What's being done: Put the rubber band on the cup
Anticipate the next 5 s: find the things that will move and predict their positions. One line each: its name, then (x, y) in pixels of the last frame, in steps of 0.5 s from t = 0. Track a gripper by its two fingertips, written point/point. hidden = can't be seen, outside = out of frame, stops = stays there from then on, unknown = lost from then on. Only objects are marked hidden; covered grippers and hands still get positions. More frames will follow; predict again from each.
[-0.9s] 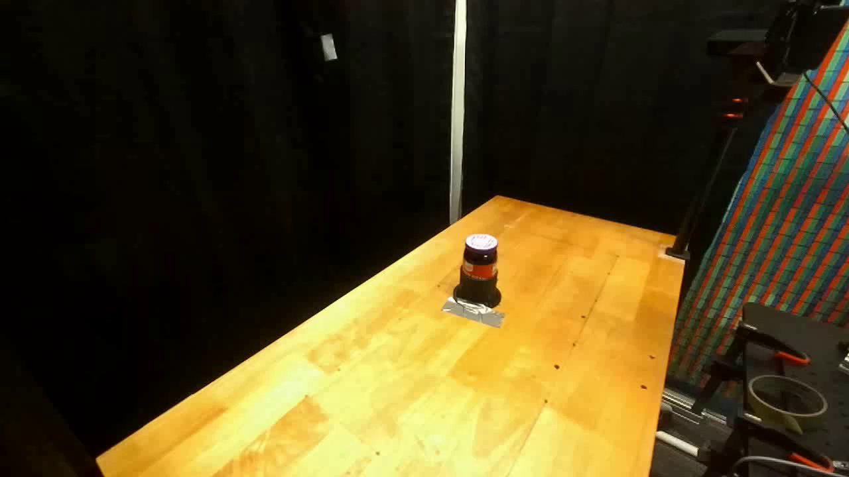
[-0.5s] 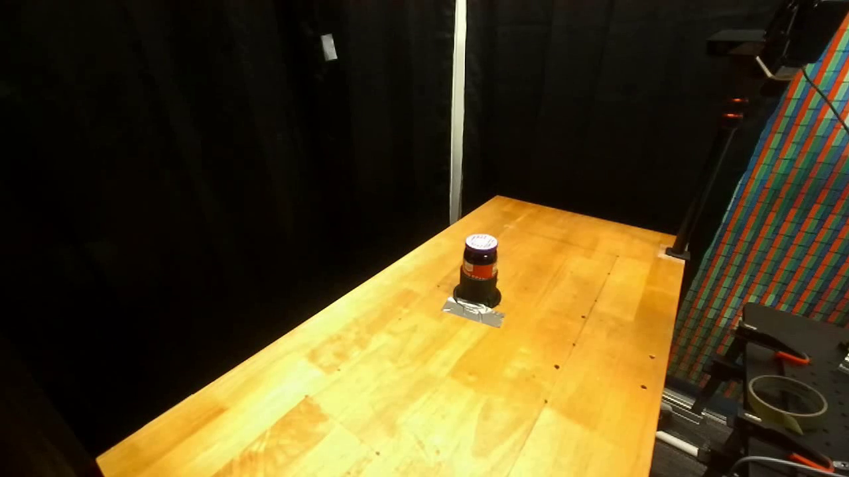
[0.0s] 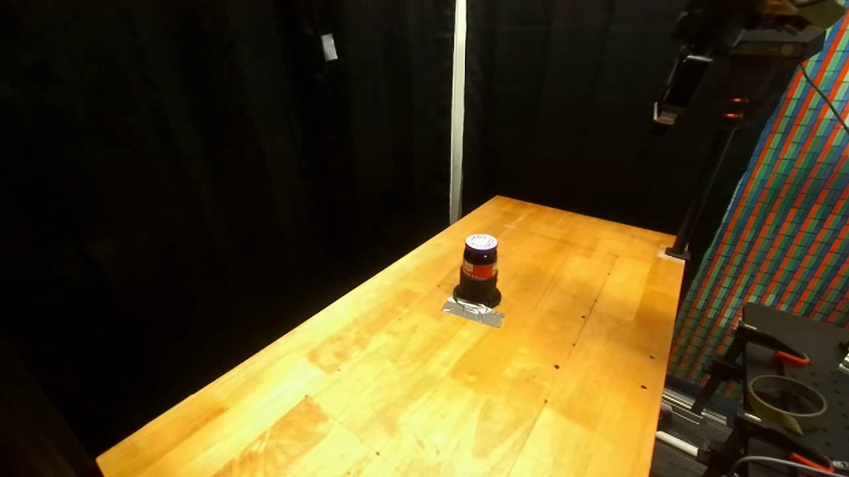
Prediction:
thin rubber band: (657, 113) (554, 168) (492, 220) (466, 242) (470, 249) (475, 257) (476, 257) (487, 260) (489, 263) (487, 258) (492, 253)
gripper: (655, 119)/(655, 135) (560, 171)/(552, 186) (496, 219)/(484, 234) (474, 235)/(459, 253) (477, 233)/(463, 256) (486, 243)/(473, 266) (484, 244)/(471, 267) (496, 245)/(484, 269) (507, 258)/(497, 277) (507, 270)/(504, 275) (527, 244)/(523, 248)

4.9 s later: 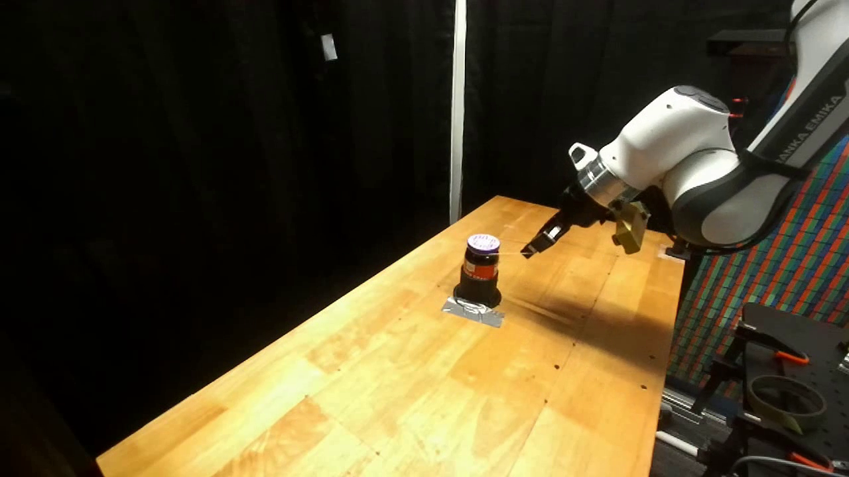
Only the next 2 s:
gripper: (526, 253)/(523, 257) (535, 252)/(531, 257) (542, 277)/(540, 284) (559, 254)/(553, 267) (581, 242)/(573, 265)

